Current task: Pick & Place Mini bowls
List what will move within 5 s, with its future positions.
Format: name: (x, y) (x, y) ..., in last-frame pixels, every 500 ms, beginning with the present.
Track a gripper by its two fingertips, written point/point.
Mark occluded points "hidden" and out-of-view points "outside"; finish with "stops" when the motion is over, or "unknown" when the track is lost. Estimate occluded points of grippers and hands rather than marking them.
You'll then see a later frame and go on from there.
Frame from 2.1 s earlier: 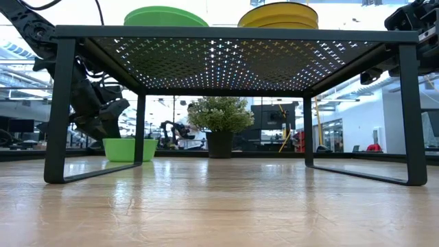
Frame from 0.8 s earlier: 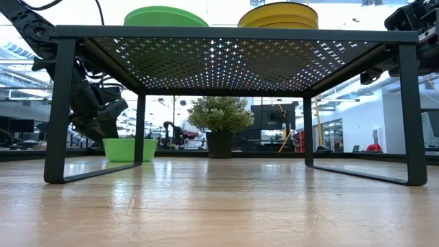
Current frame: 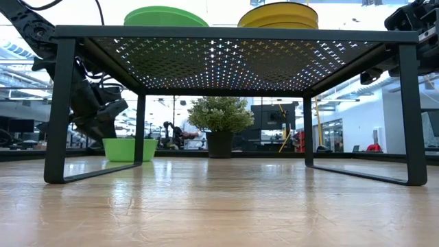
green mini bowl: (130, 150) (126, 150) (125, 150) (124, 150) (125, 150) (132, 145) (139, 104) (151, 26) hidden hidden (178, 27)
robot's left gripper: (111, 145)/(118, 145) (114, 145)/(115, 144) (114, 145)/(115, 145) (115, 145)/(115, 145) (114, 145)/(115, 145) (124, 135)/(125, 135) (132, 104)/(132, 104) (149, 31)/(149, 31) outside (185, 24)/(185, 24) (182, 31)/(182, 28)

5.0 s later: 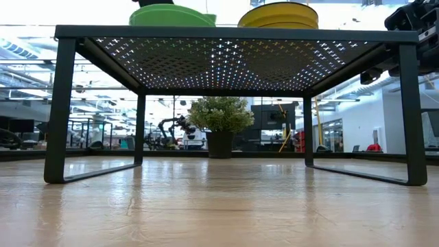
robot's left gripper: (182, 31)/(182, 28) (175, 22)/(175, 14) (182, 16)/(179, 6) (192, 57)/(192, 54) outside (104, 28)/(98, 21) (89, 40)/(80, 32) (86, 37)/(75, 28) stops

